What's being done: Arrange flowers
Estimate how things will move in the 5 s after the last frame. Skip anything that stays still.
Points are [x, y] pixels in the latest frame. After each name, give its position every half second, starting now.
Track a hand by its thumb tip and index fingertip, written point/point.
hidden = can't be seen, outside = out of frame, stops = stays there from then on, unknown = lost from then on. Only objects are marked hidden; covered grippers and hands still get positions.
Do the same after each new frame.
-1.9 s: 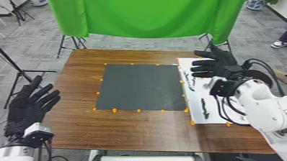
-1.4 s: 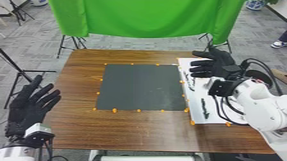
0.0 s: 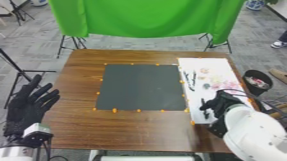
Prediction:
left robot hand: [25, 86]/[39, 76] [26, 85]/[40, 75] [26, 85]/[41, 75] [29, 83]/[43, 74] [28, 84]/[43, 74] [28, 85]/[42, 75] [27, 86]/[41, 76] [25, 87]/[38, 77] [23, 84]/[36, 75] [26, 78]/[40, 69] [37, 67]/[51, 59]
right robot hand: [213, 110]/[200, 108] [211, 114]/[201, 113] [209, 115]/[201, 116] [207, 114]/[204, 114] [207, 113]/[205, 113] [207, 113]/[205, 113] [208, 111]/[205, 110] [205, 100]/[202, 98] [169, 88]/[165, 86] [140, 85]/[137, 82] [124, 92]/[120, 89]

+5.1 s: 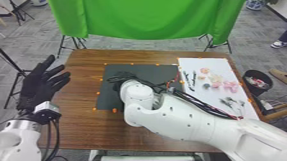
branching stem with pale buds: [235, 106] [235, 106] [235, 106] [235, 106] hidden hidden hidden [235, 106] [234, 105] [233, 104] [226, 95]
left robot hand: [39, 64]/[53, 56] [41, 61]/[55, 53] [39, 64]/[53, 57] [28, 74]/[42, 64] [22, 83]/[35, 74] [24, 87]/[38, 77] [25, 86]/[39, 77] [27, 86]/[40, 76] [26, 88]/[40, 78] [26, 90]/[39, 79] [24, 90]/[37, 80]
right robot hand: [121, 94]/[117, 91] [122, 102]/[118, 100] [121, 102]/[114, 100] [119, 98]/[104, 95] [156, 78]/[137, 73] [219, 94]/[207, 89] [230, 102]/[220, 99] [240, 111]/[232, 108] [240, 110]/[233, 107] [239, 110]/[235, 107] [231, 100]/[228, 97]

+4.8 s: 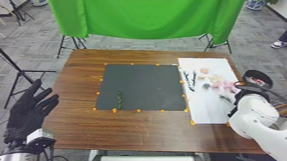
branching stem with pale buds: [233, 104] [215, 83] [180, 76] [143, 81] [139, 89] [135, 98] stops
left robot hand: [26, 91]/[39, 80] [22, 89]/[35, 79] [24, 85]/[37, 76] [31, 81]/[44, 72] [36, 77]/[50, 68] [42, 72]/[56, 63] [41, 74]/[55, 65] [39, 76]/[53, 67] [34, 79]/[47, 70] [36, 79]/[49, 70] [38, 78]/[51, 69]
right robot hand: [239, 109]/[236, 106] [221, 87]/[217, 84] [187, 81]/[183, 78] [150, 86]/[147, 83] [145, 94]/[142, 91] [140, 102]/[137, 99] [139, 102]/[132, 97] [138, 100]/[126, 93] [155, 83]/[142, 78] [186, 81]/[176, 77] [193, 83]/[185, 80]

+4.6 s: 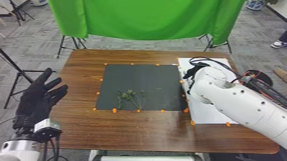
left robot hand: [37, 79]/[50, 69] [38, 78]/[51, 69] [40, 77]/[53, 68] [41, 77]/[54, 68] [42, 78]/[54, 69] [40, 79]/[52, 70] [41, 80]/[54, 71] [42, 80]/[55, 70] [44, 79]/[56, 70] stops
right robot hand: [193, 82]/[183, 78] [193, 84]/[185, 81] [192, 86]/[187, 83] [192, 87]/[189, 85] [194, 86]/[191, 84] [194, 85]/[192, 82] [193, 78]/[188, 74] [195, 83]/[188, 81] [196, 85]/[189, 82] [197, 85]/[193, 82] [195, 86]/[191, 84]

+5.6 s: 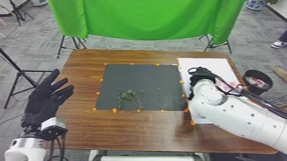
forked dark green sprig: hidden [191, 80] [191, 80] [191, 80] [191, 80] hidden hidden hidden hidden [175, 68] [167, 87]
left robot hand: [44, 80]/[57, 71] [44, 80]/[57, 72] [45, 79]/[58, 70] [46, 78]/[59, 69] [47, 76]/[60, 67] [48, 74]/[61, 65] [48, 74]/[61, 66] [47, 77]/[60, 68] [42, 79]/[55, 70] [36, 80]/[49, 71] [37, 80]/[50, 71]
right robot hand: [194, 86]/[191, 84] [194, 78]/[190, 75] [194, 81]/[188, 77] [193, 84]/[186, 79] [192, 86]/[184, 82] [192, 86]/[188, 83] [193, 86]/[190, 83] [193, 86]/[190, 83] [186, 81]/[183, 78] [176, 74]/[172, 70] [170, 93]/[166, 91]

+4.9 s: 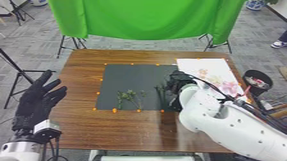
forked dark green sprig: [169, 84] [161, 99] stops
right robot hand: [171, 90]/[167, 88] [164, 106]/[161, 103] [164, 106]/[160, 103] [179, 100]/[173, 96] [194, 93]/[186, 88] [209, 86]/[200, 80] [208, 88]/[199, 84] [207, 91]/[197, 88] [205, 93]/[196, 91] [201, 94]/[195, 93] [199, 95]/[195, 94]

